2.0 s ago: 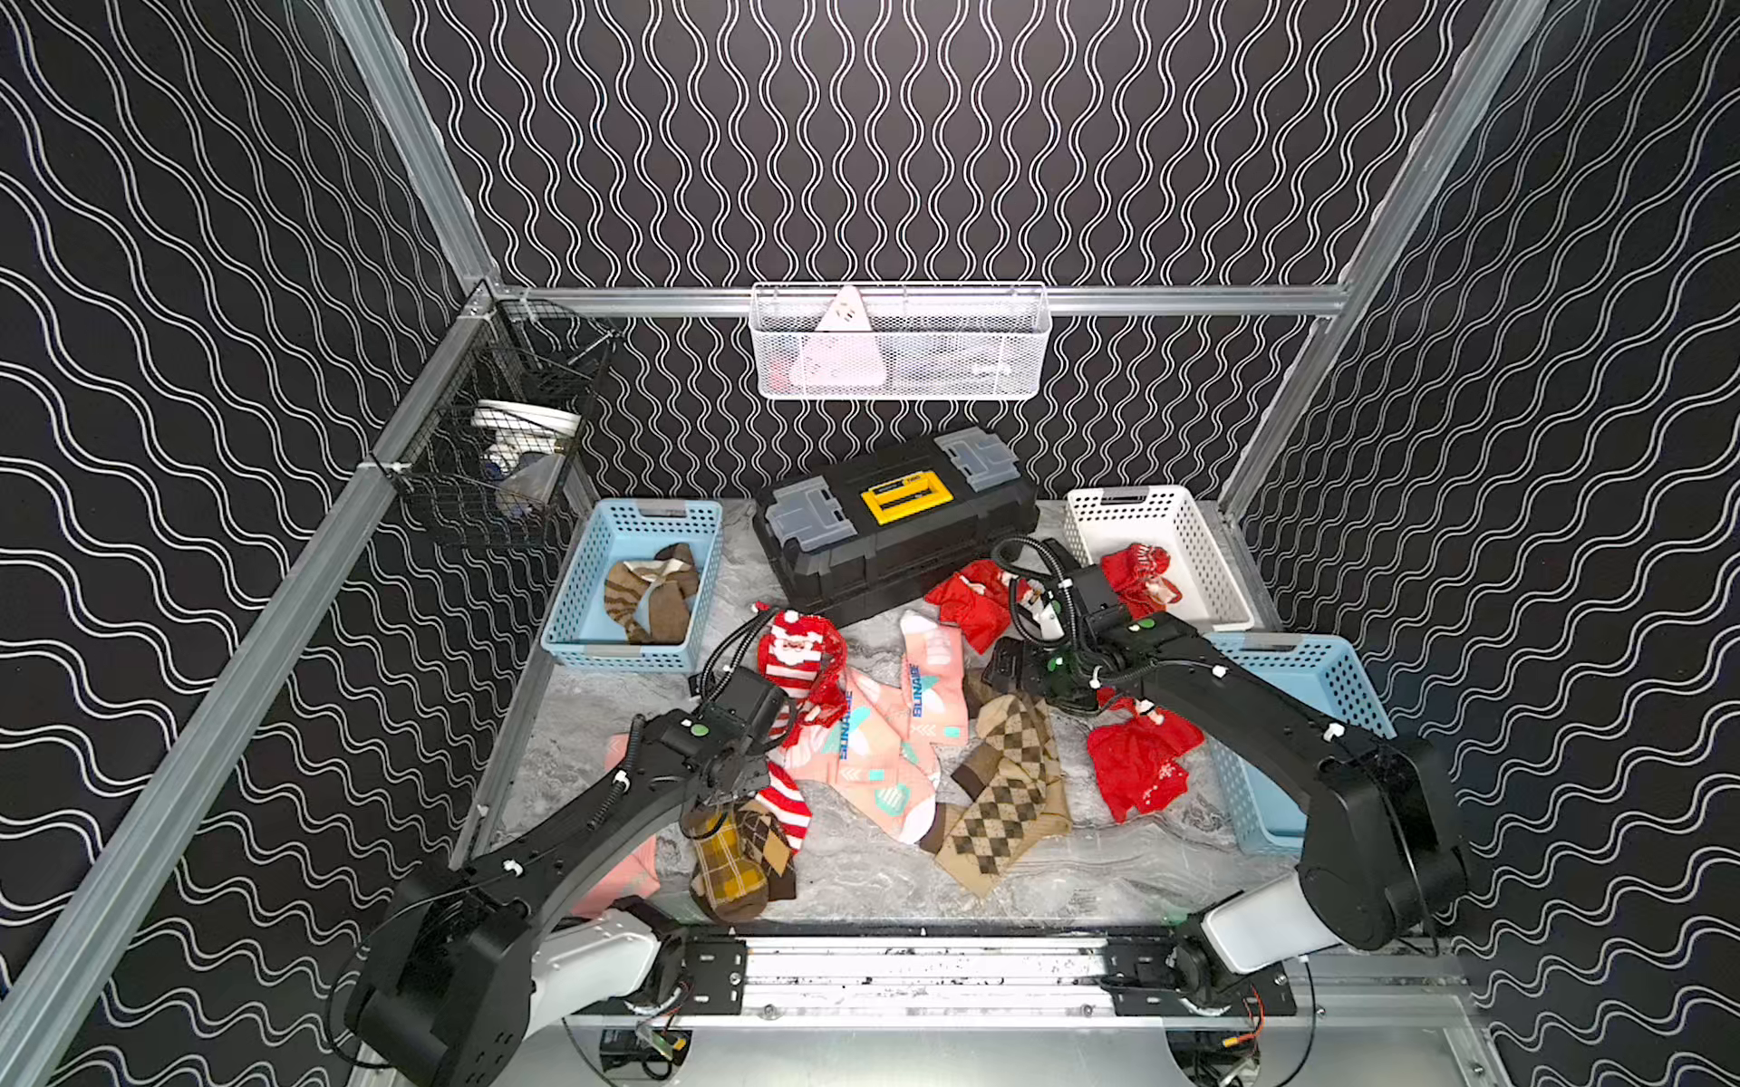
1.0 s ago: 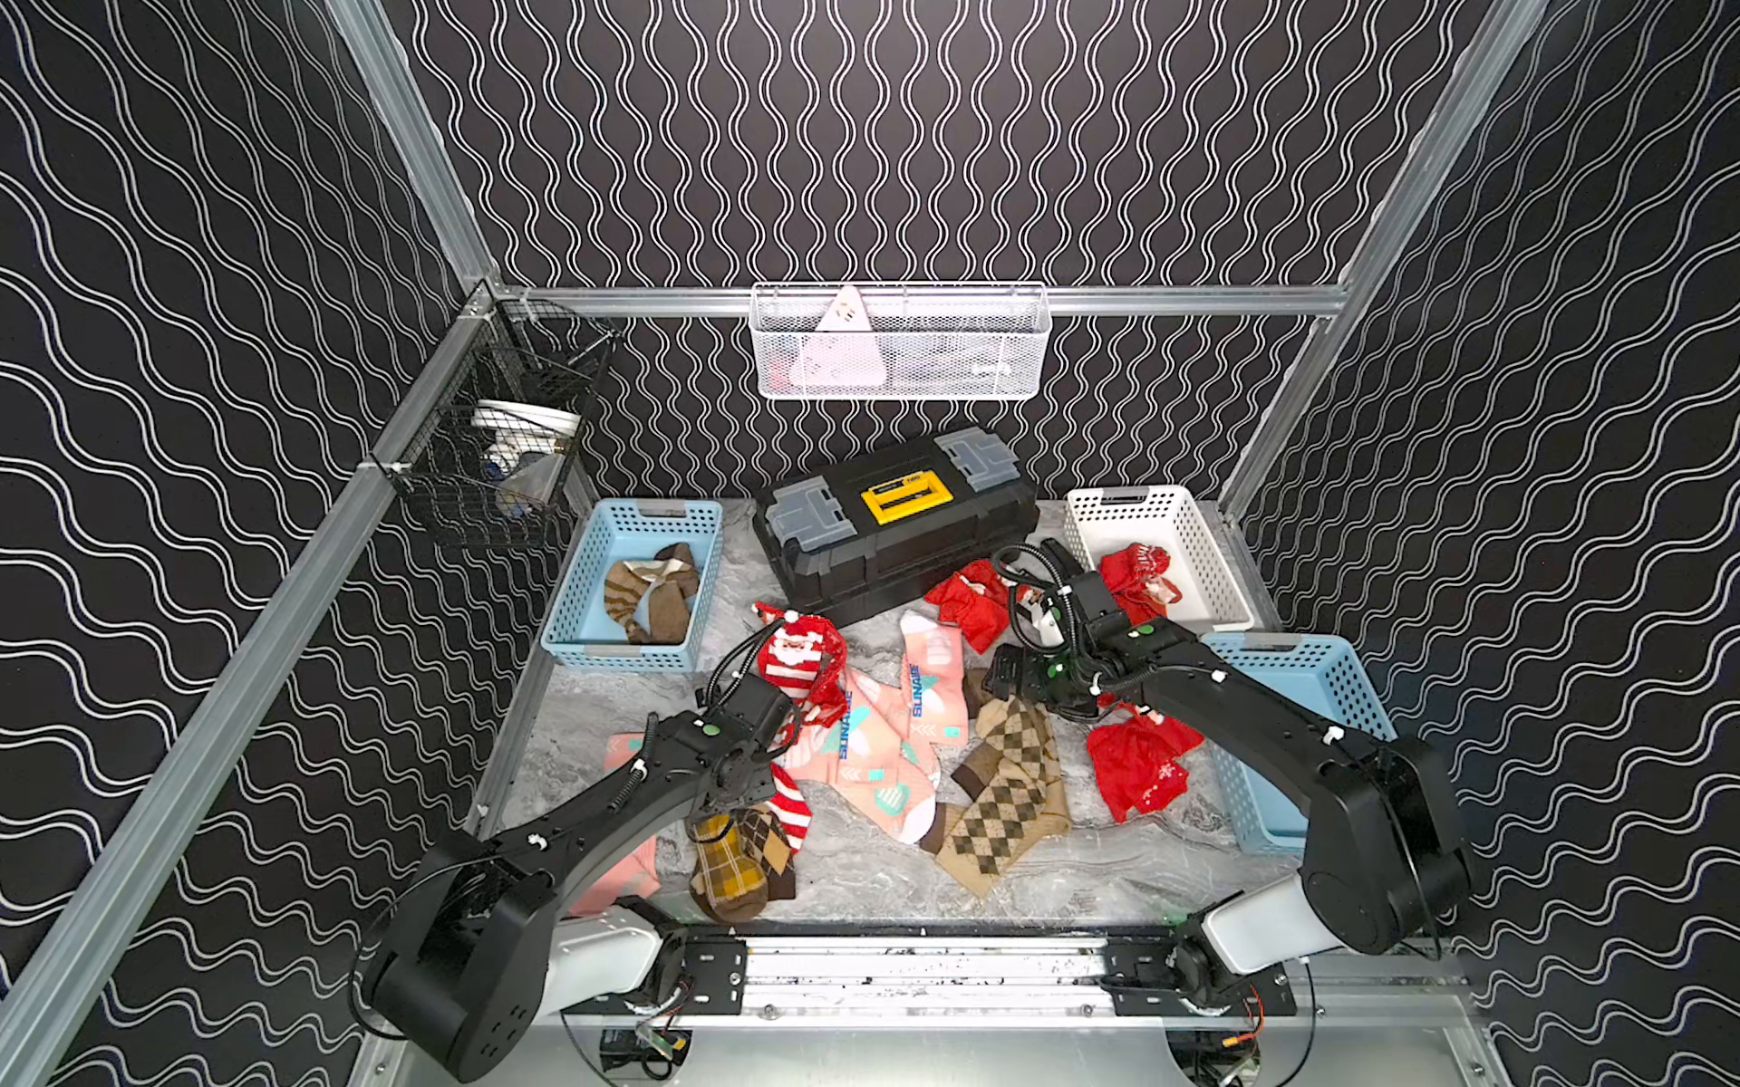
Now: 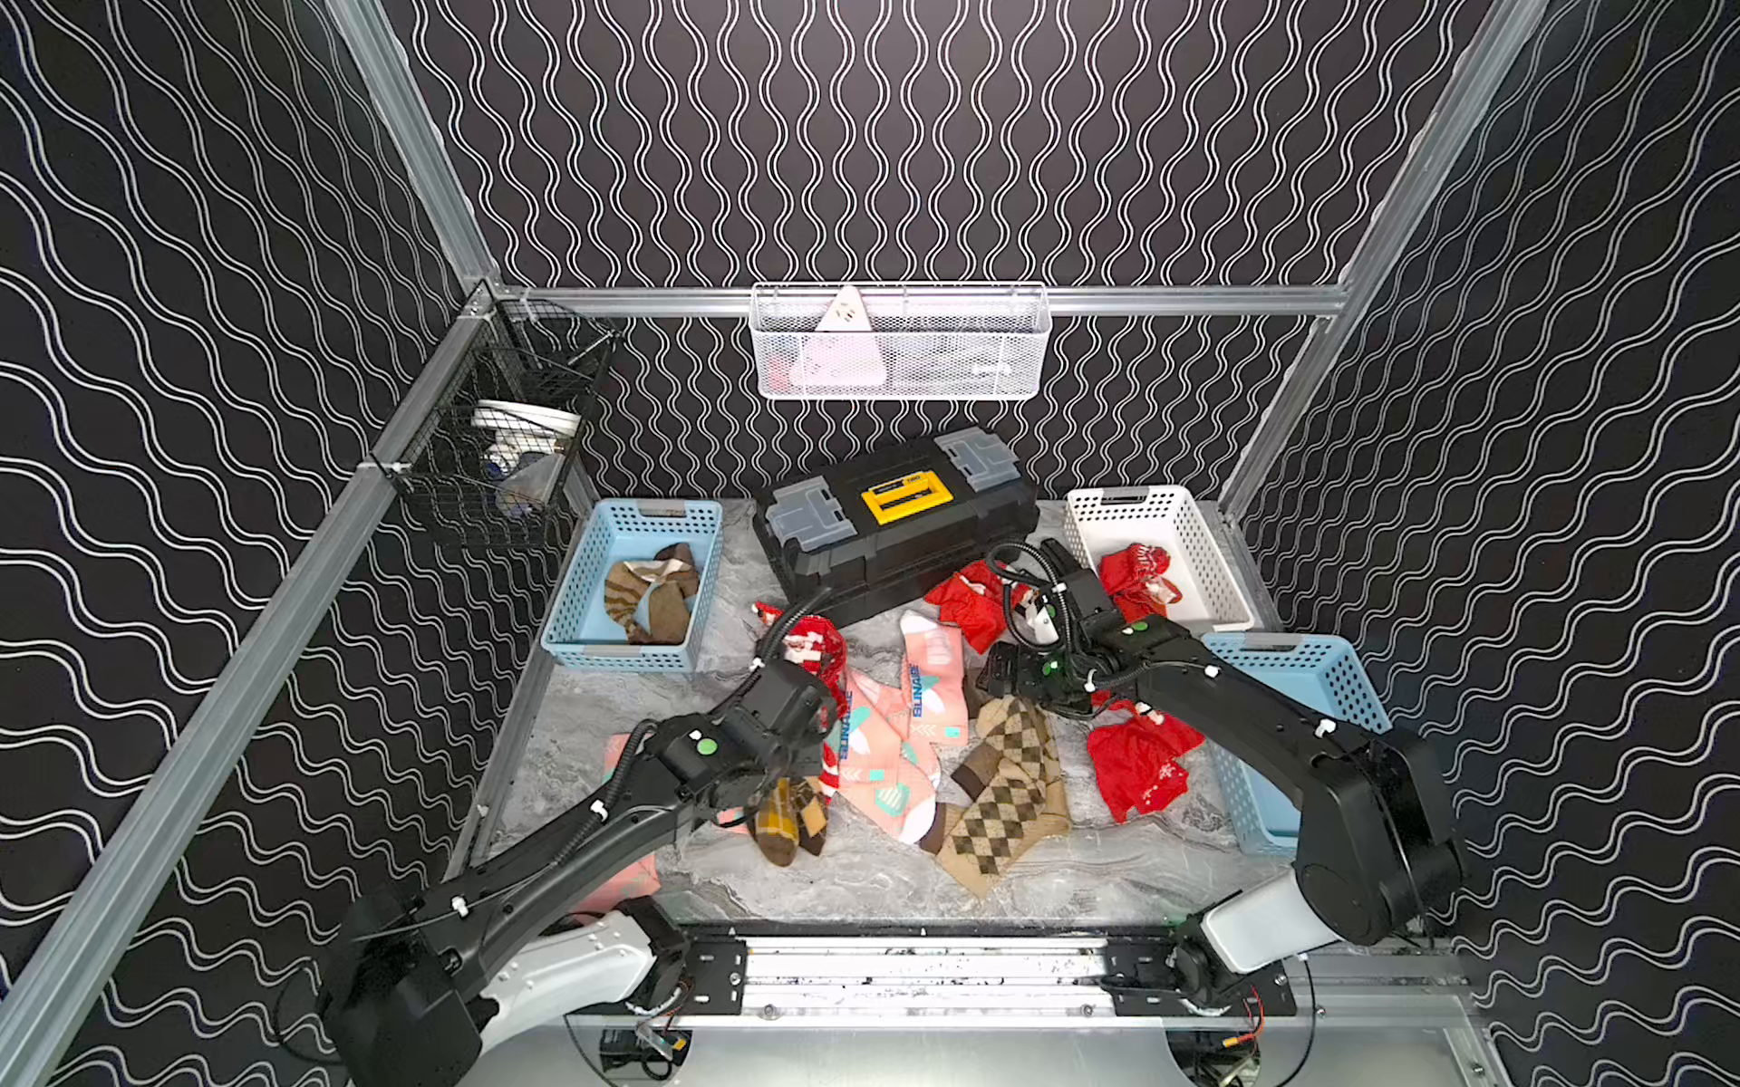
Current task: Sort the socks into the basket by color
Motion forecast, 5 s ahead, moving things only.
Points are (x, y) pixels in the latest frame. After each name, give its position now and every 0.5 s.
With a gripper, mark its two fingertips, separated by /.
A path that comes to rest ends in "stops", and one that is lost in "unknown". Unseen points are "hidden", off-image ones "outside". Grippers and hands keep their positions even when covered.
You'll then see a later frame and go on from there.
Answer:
yellow plaid sock: (778, 818) (805, 821) (813, 818) (813, 818) (813, 818) (817, 817) (829, 796) (864, 706) (729, 611) (665, 573) (659, 599)
robot's left gripper: (796, 733)/(799, 733) (840, 736)/(858, 738) (842, 730)/(858, 732) (826, 742)/(867, 751) (846, 724)/(865, 730) (853, 728)/(855, 729) (850, 705)/(852, 705) (838, 636)/(840, 636) (715, 539)/(717, 539) (632, 504)/(634, 503) (648, 580)/(649, 580)

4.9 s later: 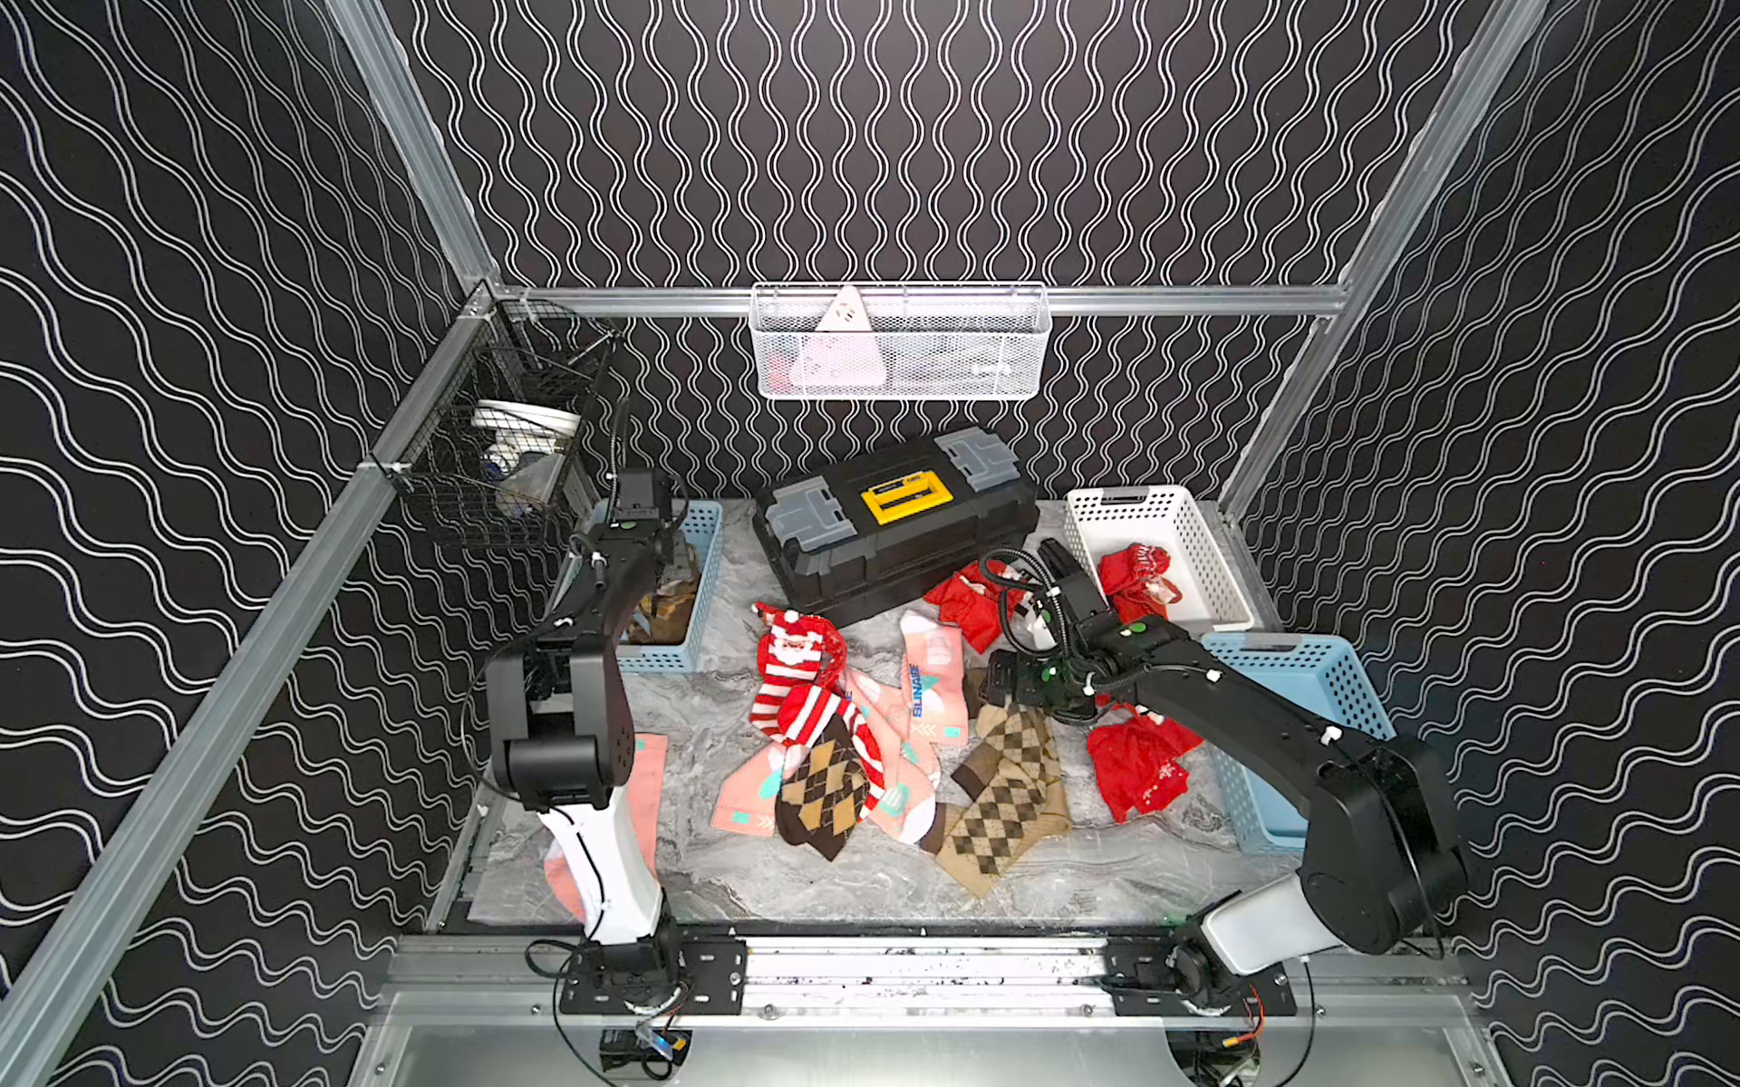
thin red sock: (1104, 688) (1104, 688) (1103, 687) (1100, 686) (1098, 685) (1096, 685) (1117, 626) (1142, 566) (1141, 578) (1141, 590) (1142, 592)
robot's left gripper: (645, 565)/(647, 565) (644, 604)/(675, 598) (642, 564)/(689, 549) (736, 593)/(783, 585) (785, 643)/(830, 639) (793, 654)/(838, 650) (804, 659)/(849, 657) (812, 670)/(858, 674) (812, 690)/(859, 695) stops
robot's right gripper: (980, 693)/(1044, 706) (988, 691)/(1052, 704) (995, 694)/(1058, 707) (1051, 678)/(1107, 693) (1095, 678)/(1153, 697) (1120, 690)/(1123, 691) (1127, 618)/(1129, 619) (1185, 479)/(1187, 480) (1152, 541)/(1154, 542) (1134, 559)/(1152, 570) (1124, 546)/(1166, 571)

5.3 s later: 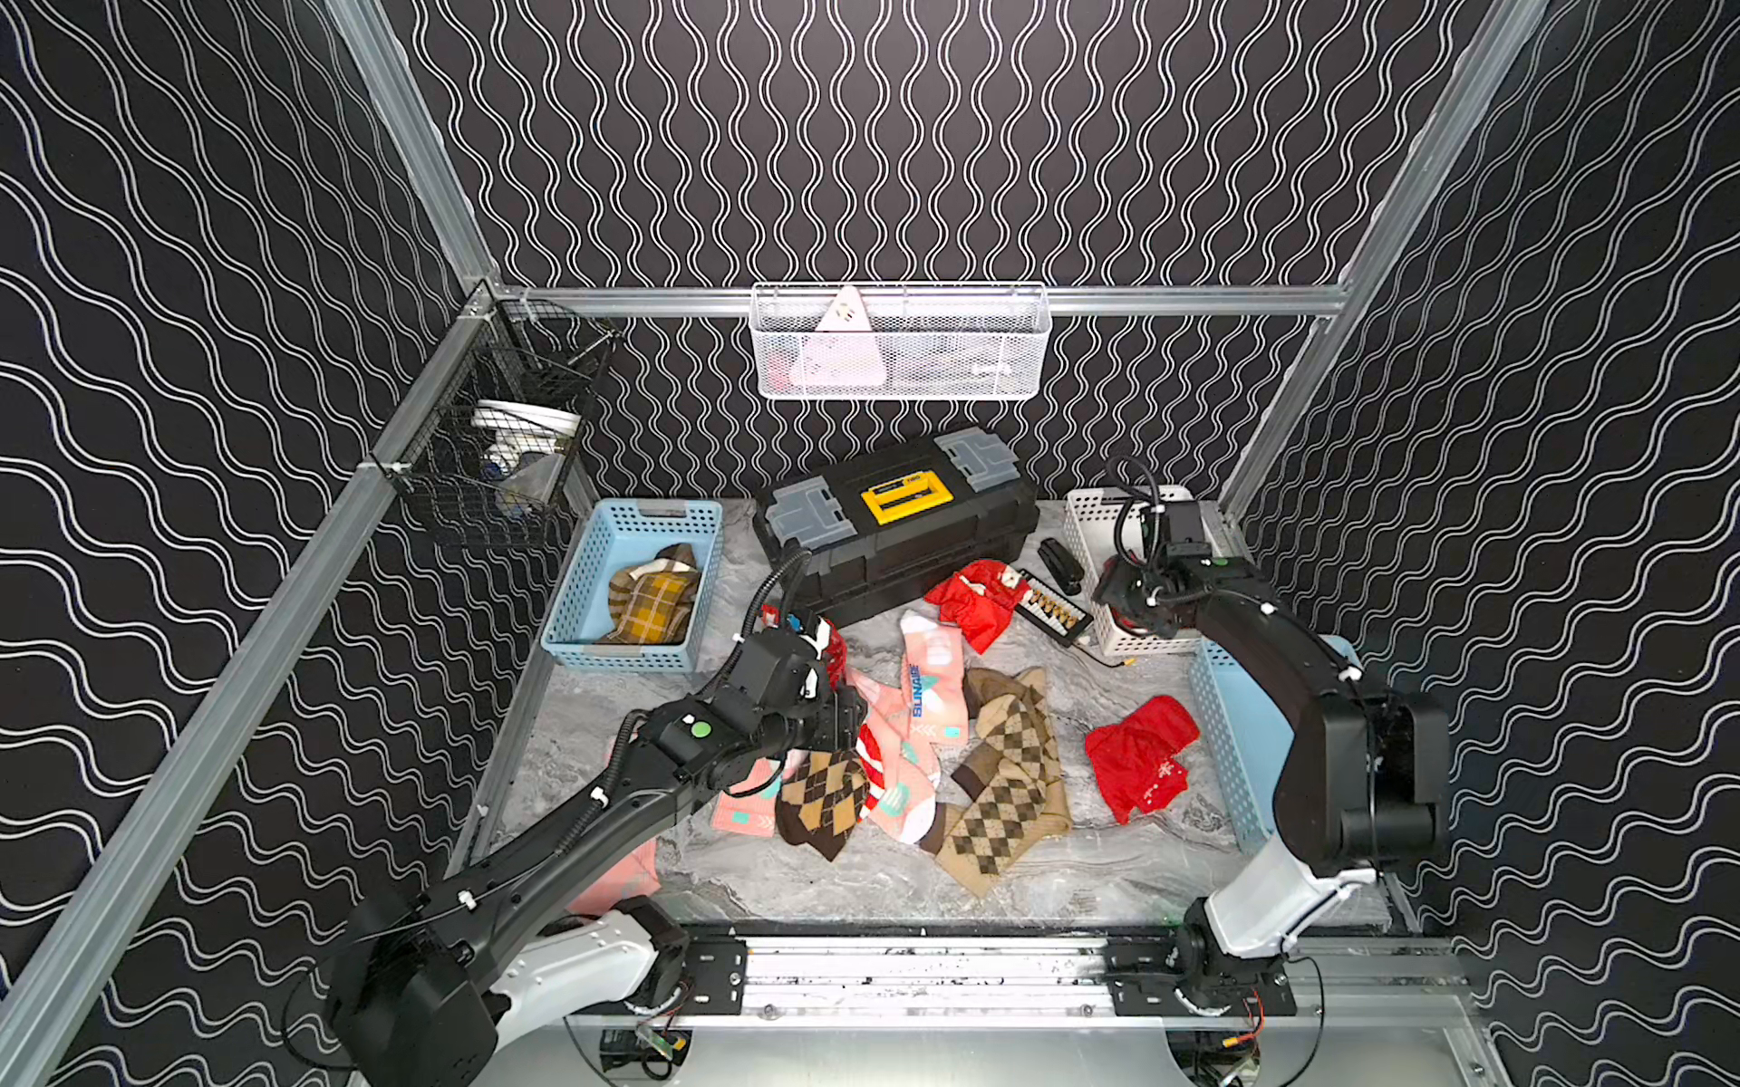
red sock: (1142, 750) (1138, 754) (1123, 755) (1105, 742) (1094, 738) (1090, 746) (1089, 749) (1087, 738) (1084, 703) (1093, 635) (1124, 573)
red sock with white snowflakes: (1147, 777) (1147, 777) (1133, 776) (1113, 765) (1101, 760) (1096, 764) (1095, 766) (1095, 758) stops
robot's right gripper: (1104, 590)/(1145, 613) (1084, 710)/(1126, 732) (1093, 764)/(1124, 781) (1103, 735)/(1107, 737) (1079, 737)/(1108, 754) (1070, 770)/(1107, 787) (1081, 783)/(1084, 784) (1081, 756)/(1082, 757) (1091, 702)/(1093, 703) (1103, 628)/(1105, 628) (1143, 560)/(1144, 561)

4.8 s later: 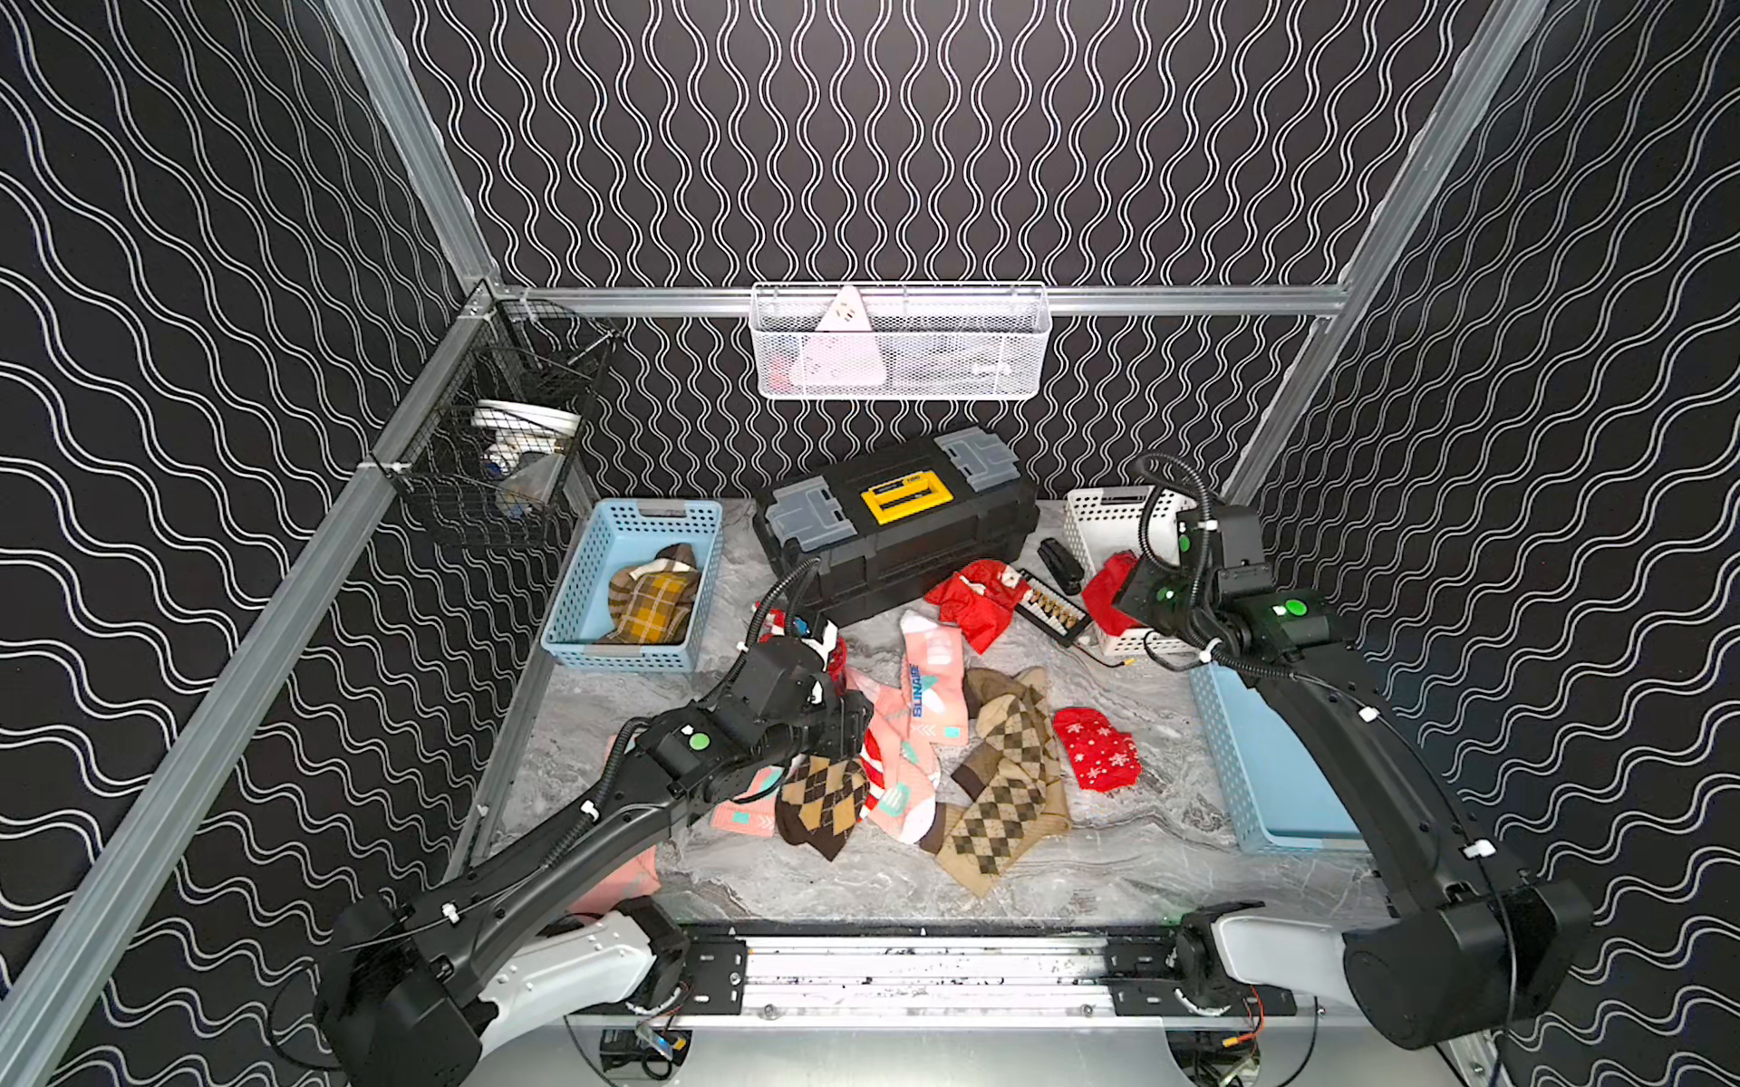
dark brown argyle sock: (821, 791) (821, 791) (821, 791) (819, 795) (817, 800) (818, 802) (821, 798) (829, 751) (769, 654) (687, 590) (667, 570)
red sock: (1115, 590) (1139, 549) (1136, 565) stops
robot's left gripper: (825, 703)/(873, 710) (826, 703)/(873, 710) (818, 714)/(867, 721) (811, 731)/(862, 737) (823, 762)/(874, 771) (834, 758)/(879, 768) (846, 759)/(850, 759) (835, 709)/(839, 710) (772, 604)/(776, 604) (655, 535)/(658, 535) (639, 528)/(643, 528)
robot's right gripper: (1131, 588)/(1133, 589) (1162, 526)/(1164, 527) (1150, 557)/(1152, 558) (1131, 570)/(1148, 583) (1108, 548)/(1157, 588) (1058, 565)/(1113, 599) (1051, 581)/(1107, 613) (1044, 590)/(1101, 621) (1023, 624)/(1083, 648) (1009, 645)/(1071, 667) (999, 655)/(1061, 675)

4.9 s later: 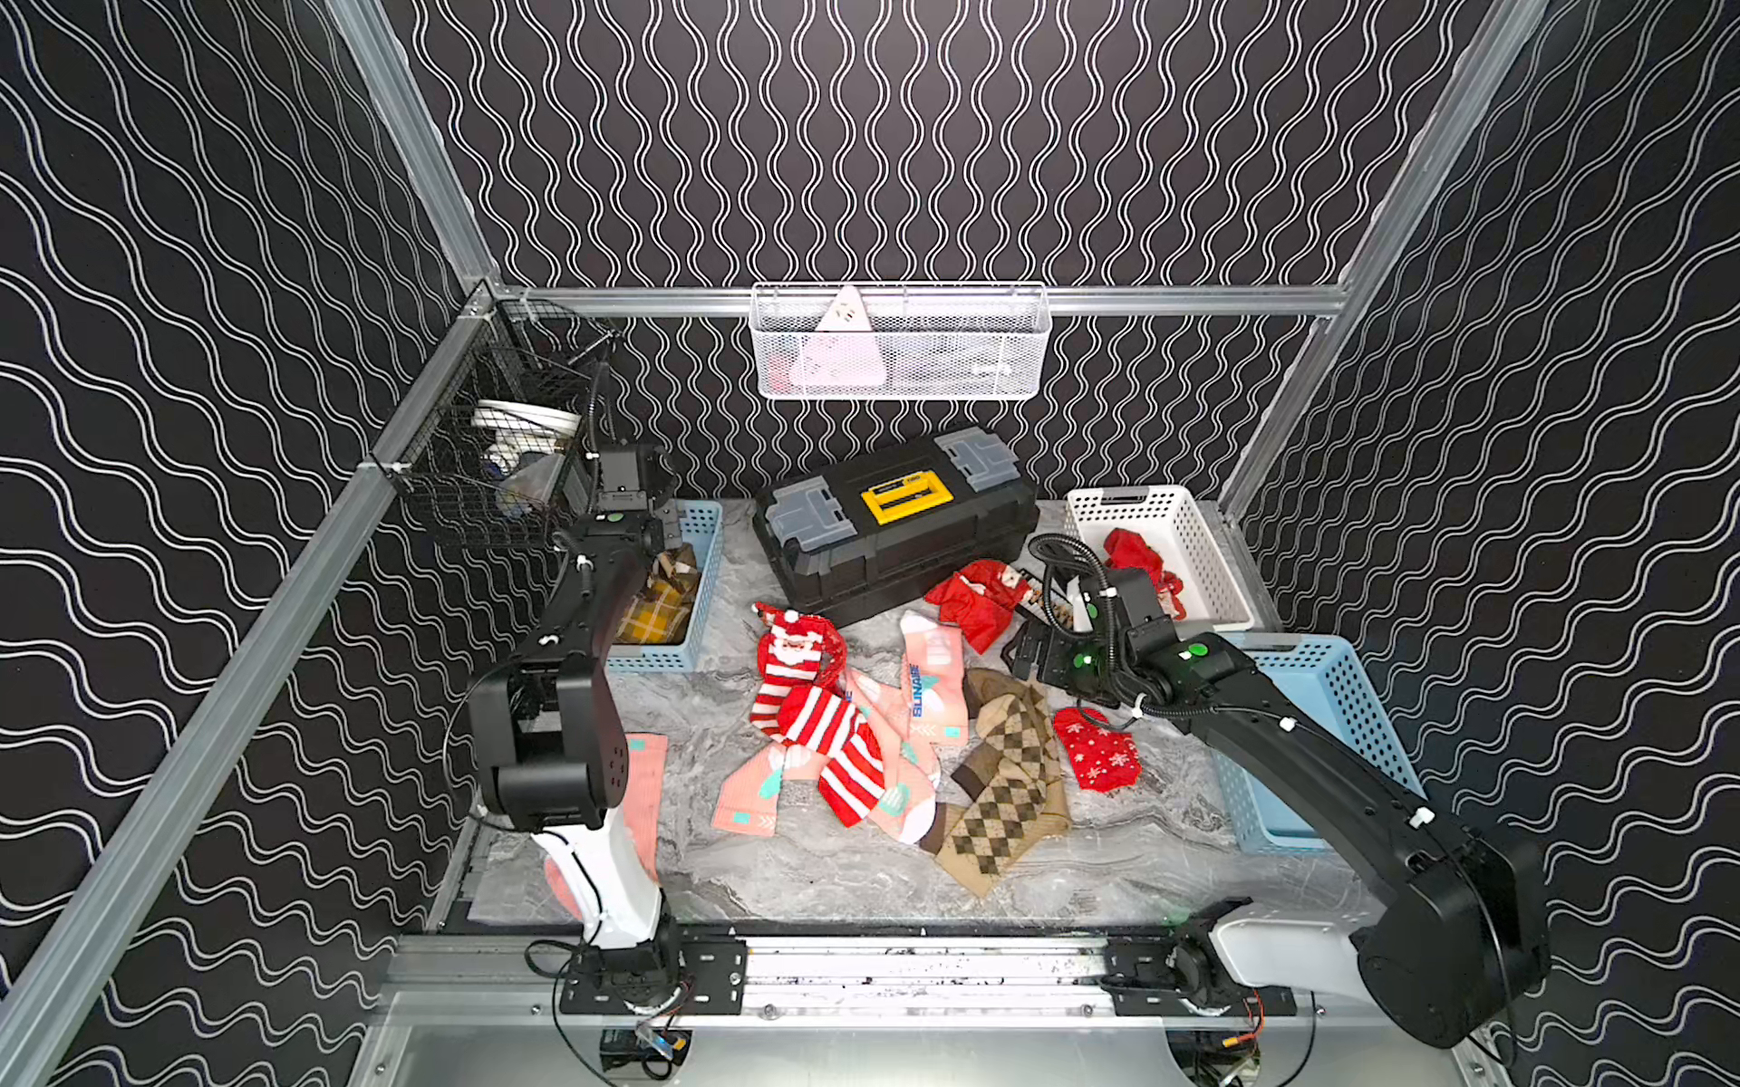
red sock with white snowflakes: (1096, 747) (1096, 747) (1096, 747) (1096, 747) (1096, 747) (1087, 745) (1087, 703) (1105, 617) (1126, 577) (1141, 582) (1155, 588)
robot's left gripper: (635, 522)/(638, 521) (660, 557)/(671, 557) (650, 548)/(694, 541) (699, 504)/(747, 496) (819, 589)/(868, 591) (848, 650)/(897, 656) (855, 670)/(903, 677) (861, 676)/(909, 686) (849, 700)/(899, 712) (835, 715)/(887, 728) (836, 723)/(887, 735)
robot's right gripper: (1004, 653)/(1065, 673) (998, 660)/(1062, 679) (1004, 663)/(1068, 682) (1030, 716)/(1100, 736) (1080, 743)/(1148, 772) (1091, 755)/(1114, 767) (1101, 720)/(1104, 722) (1118, 632)/(1121, 634) (1180, 553)/(1182, 555) (1197, 592)/(1199, 593) (1178, 592)/(1194, 604)

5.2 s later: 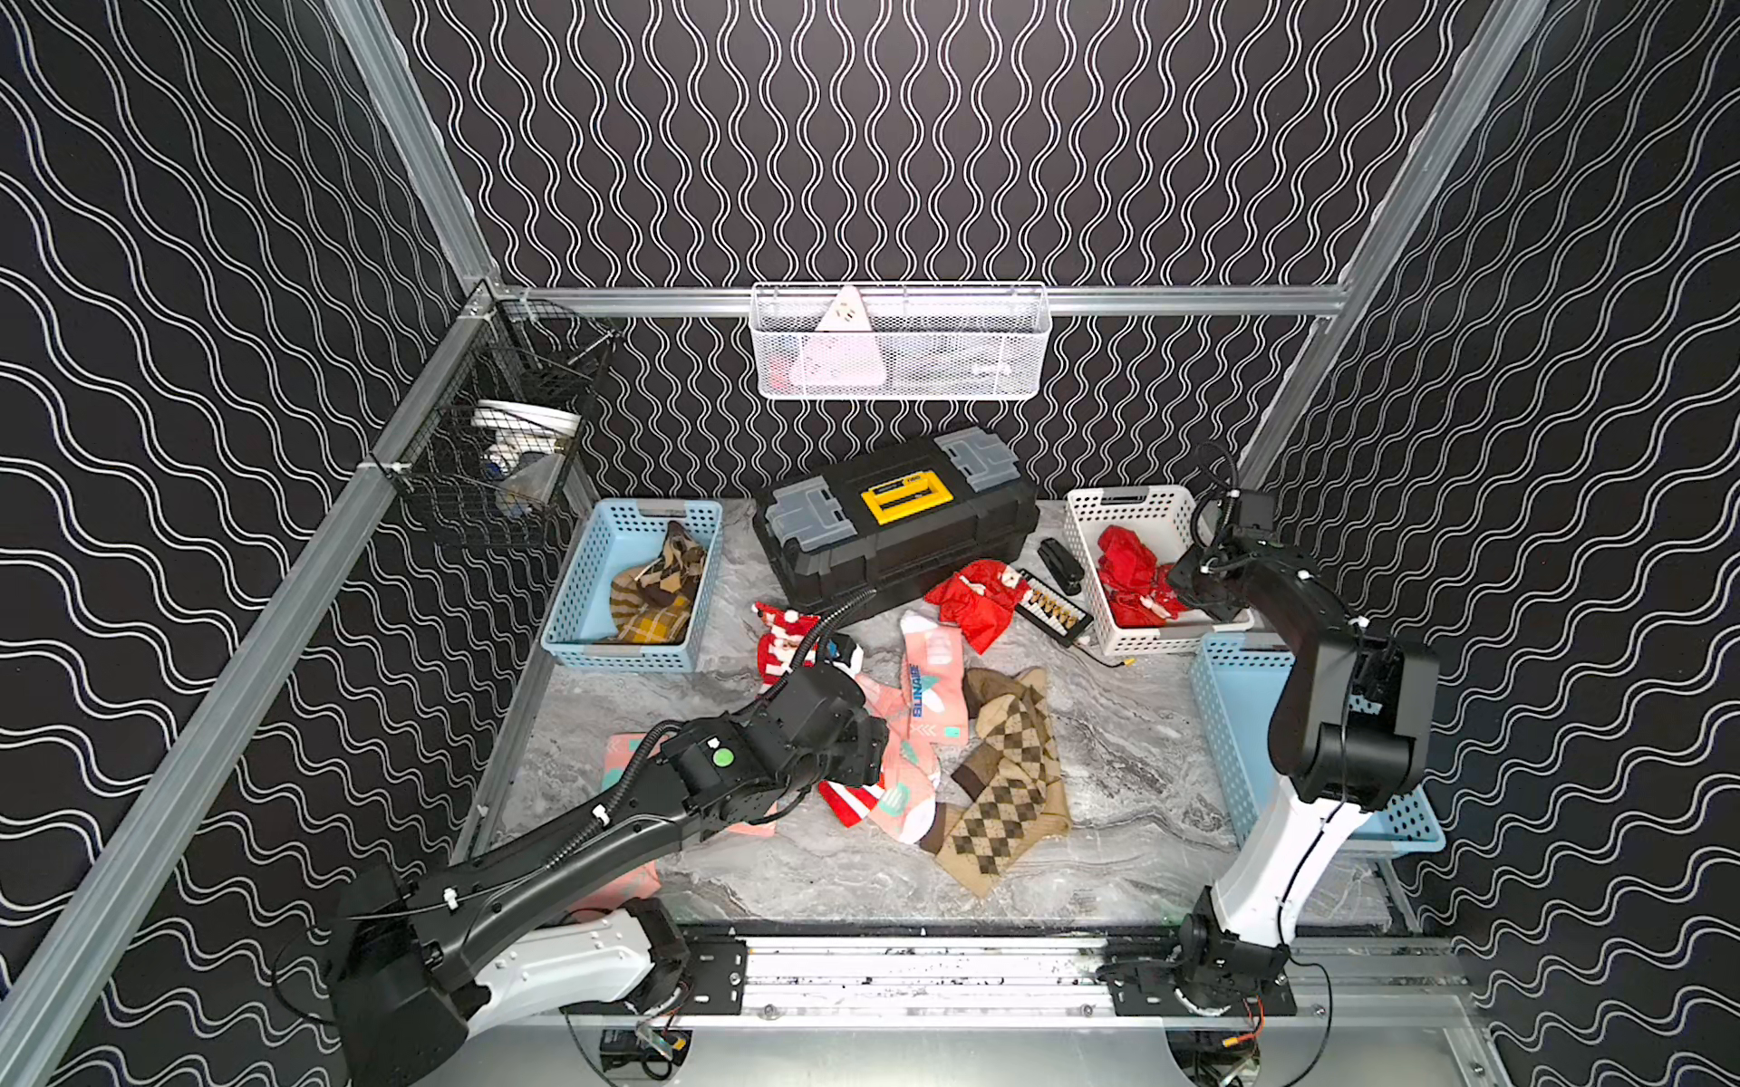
tan argyle sock: (1003, 796) (1003, 796) (1003, 796) (1003, 798) (1007, 801) (1011, 799) (1010, 774) (970, 723) (824, 630) (694, 594) (660, 580)
robot's left gripper: (837, 724)/(888, 736) (850, 729)/(901, 743) (896, 749)/(945, 768) (970, 773)/(1017, 802) (1001, 769)/(1040, 795) (1021, 774)/(1022, 776) (1015, 749)/(1018, 750) (971, 688)/(974, 690) (813, 595)/(816, 595) (665, 556)/(668, 555) (633, 536)/(636, 535)
robot's right gripper: (1179, 578)/(1205, 598) (1163, 559)/(1217, 601) (1107, 589)/(1165, 628) (1111, 626)/(1172, 666) (1116, 643)/(1177, 683) (1112, 648)/(1174, 688) (1113, 648)/(1174, 688) (1101, 660)/(1161, 699) (1089, 667)/(1150, 703) (1080, 670)/(1141, 705) (1071, 676)/(1132, 709)

